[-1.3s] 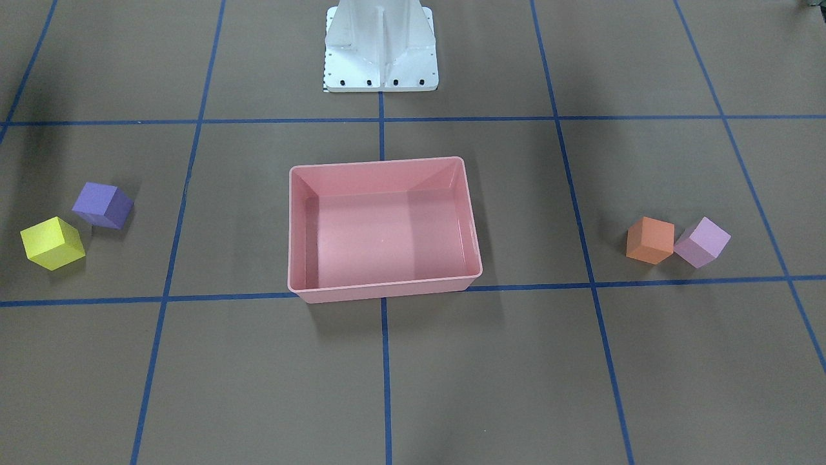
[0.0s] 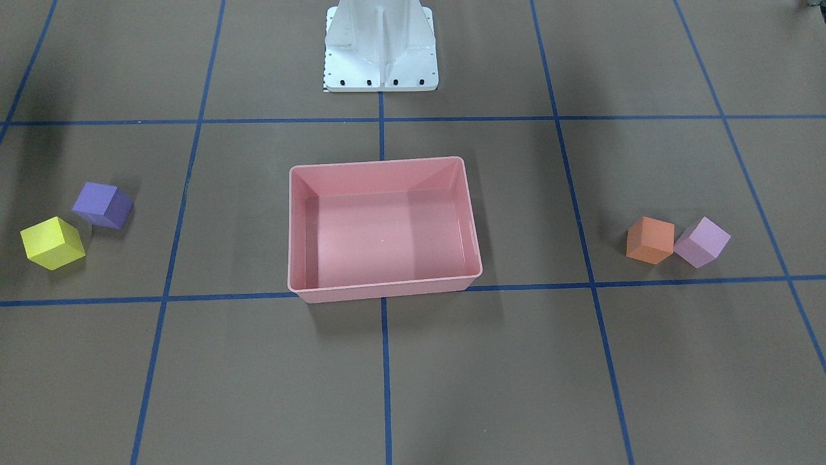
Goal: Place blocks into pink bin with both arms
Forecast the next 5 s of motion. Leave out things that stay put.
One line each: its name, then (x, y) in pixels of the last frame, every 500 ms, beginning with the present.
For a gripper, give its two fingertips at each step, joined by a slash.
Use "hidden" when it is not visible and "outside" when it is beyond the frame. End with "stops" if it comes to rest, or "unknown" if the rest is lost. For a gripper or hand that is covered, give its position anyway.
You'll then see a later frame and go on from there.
purple block: (102, 205) (102, 205) (102, 205) (106, 205) (118, 203) (130, 200) (224, 195) (329, 189) (348, 195) (365, 200) (364, 203)
robot's left gripper: outside outside outside outside outside outside (821, 150)/(778, 146) (802, 168)/(761, 166) (772, 206)/(734, 215) (739, 227)/(704, 245) (732, 235)/(699, 255)
robot's right gripper: outside (65, 187)/(20, 190) (111, 191)/(67, 188) (114, 197)/(71, 193) (119, 206)/(78, 201) (136, 198)/(109, 196) (260, 194)/(231, 189) (358, 190)/(330, 185) (364, 189)/(337, 184) (369, 189)/(332, 183) (367, 191)/(322, 184)

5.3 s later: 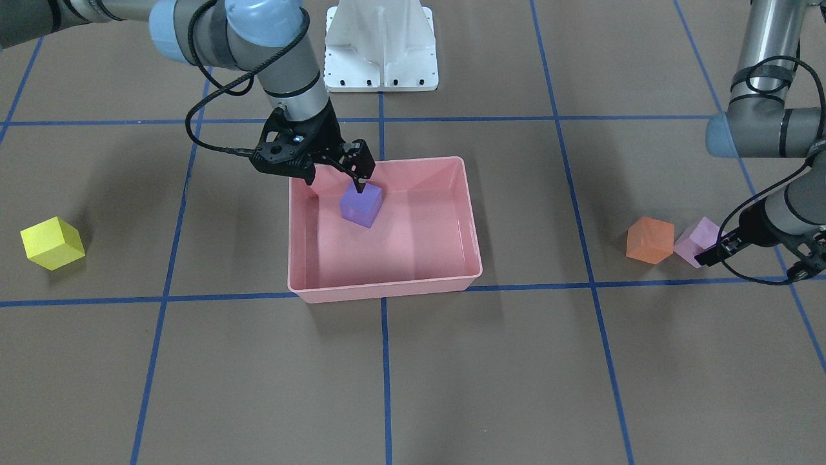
light pink block: (700, 242) (686, 233) (672, 225) (583, 211) (492, 205) (457, 211) (421, 216) (414, 218) (415, 220) stops
orange block: (649, 240) (642, 242) (635, 245) stops
robot's left gripper: (729, 240)/(698, 260) (718, 245)/(697, 260) (703, 234)/(682, 250) (622, 212)/(598, 233) (500, 202)/(476, 219) (456, 205)/(432, 219) (438, 219)/(414, 232) (437, 221)/(413, 233) (436, 219)/(412, 232) (442, 215)/(406, 234) (440, 214)/(403, 234)
robot's right gripper: (346, 193)/(300, 185) (258, 212)/(212, 200) (167, 228)/(115, 221) (85, 240)/(25, 238) (54, 253)/outside (61, 257)/(2, 265) (87, 246)/(33, 258) (86, 242)/(33, 259) (75, 237)/(22, 256) (69, 239)/(15, 258) (62, 231)/(8, 249)

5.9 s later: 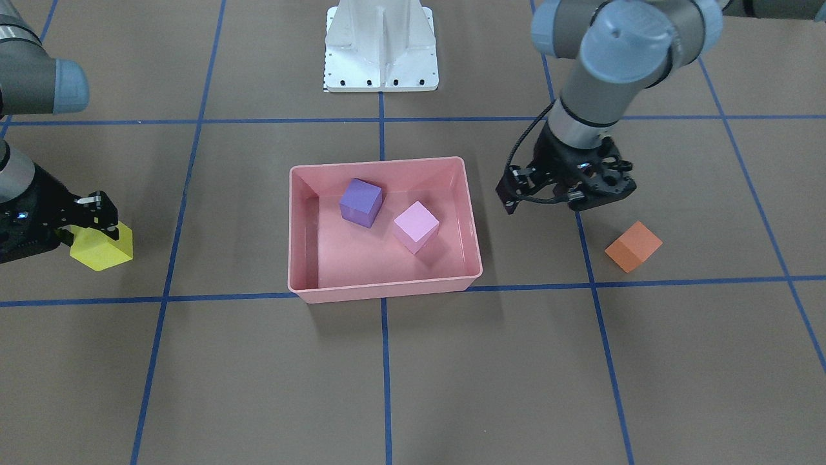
yellow block: (101, 244) (200, 230) (298, 216) (343, 212) (336, 235) (326, 263) stops
orange block: (632, 245) (632, 245) (632, 245) (632, 245) (632, 245) (632, 245) (561, 229) (480, 211) (397, 211) (321, 217) (320, 214)
robot's left gripper: (552, 197)/(507, 209) (656, 184)/(609, 190) (675, 191)/(631, 200) (659, 217)/(619, 232) (654, 231)/(615, 248) (653, 241)/(618, 258) (611, 233)/(587, 246) (503, 206)/(476, 225) (378, 187)/(348, 205) (337, 207)/(308, 222) (334, 207)/(306, 222)
robot's right gripper: (112, 235)/(78, 244) (260, 214)/(226, 219) (343, 198)/(311, 200) (356, 208)/(325, 210) (364, 203)/(315, 207) (333, 198)/(280, 201) (261, 193)/(206, 197) (204, 196)/(148, 200) (154, 204)/(95, 207) (137, 206)/(76, 210) (134, 207)/(73, 211)

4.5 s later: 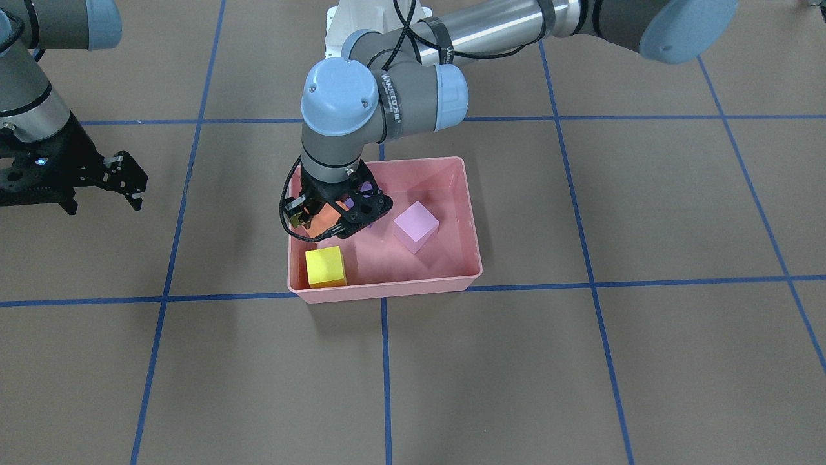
robot's left gripper: (338, 206)/(310, 221) (334, 207)/(306, 222) (334, 202)/(306, 217) (340, 199)/(298, 219) (415, 181)/(371, 199) (615, 153)/(567, 160) (800, 156)/(741, 155) outside/(824, 149) outside outside outside/(818, 138)
robot's right gripper: (137, 206)/(77, 210) (134, 207)/(74, 211) (131, 207)/(70, 211) (129, 208)/(68, 212) (99, 218)/(35, 223) (12, 226)/outside outside outside outside outside outside

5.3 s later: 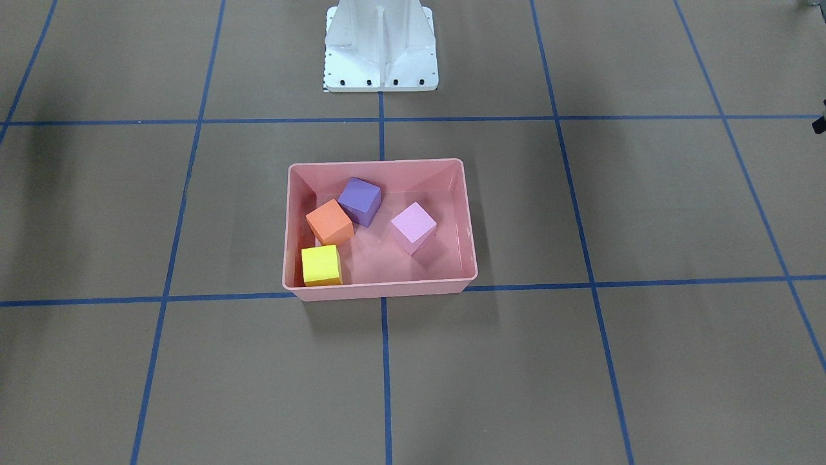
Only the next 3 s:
robot's left gripper: outside/(816, 130) outside outside stops

